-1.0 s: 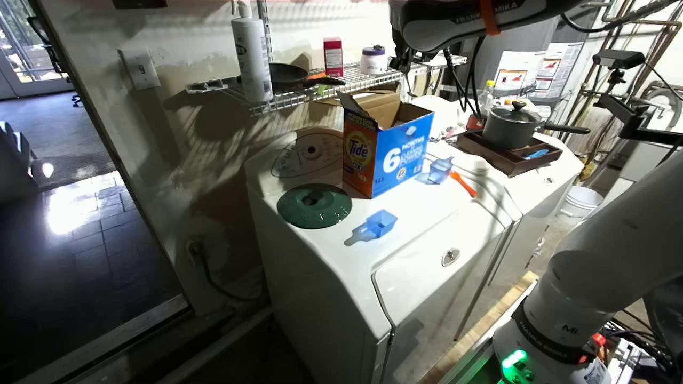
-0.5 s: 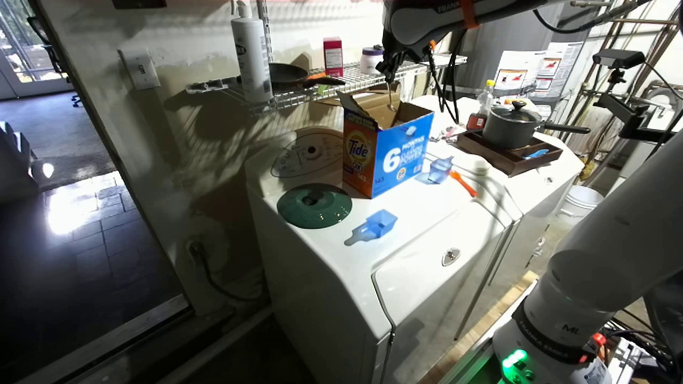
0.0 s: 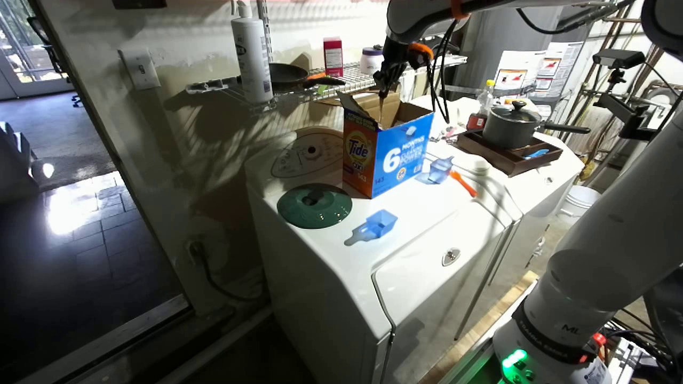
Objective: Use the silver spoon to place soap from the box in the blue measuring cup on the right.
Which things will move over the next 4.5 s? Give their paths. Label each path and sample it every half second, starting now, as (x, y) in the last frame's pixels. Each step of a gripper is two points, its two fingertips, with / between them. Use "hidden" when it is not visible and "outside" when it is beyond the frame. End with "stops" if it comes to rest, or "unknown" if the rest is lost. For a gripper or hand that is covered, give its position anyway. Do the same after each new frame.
silver spoon: (381, 112) (380, 122) (379, 130) hidden hidden hidden hidden hidden hidden hidden
gripper: (383, 96)/(382, 96) (383, 107)/(383, 108) (382, 120)/(381, 121) (382, 127)/(381, 128) (381, 128)/(381, 128) (387, 128)/(381, 130) (394, 116)/(379, 122) (398, 100)/(381, 107) (415, 76)/(397, 85) (433, 59)/(412, 67)

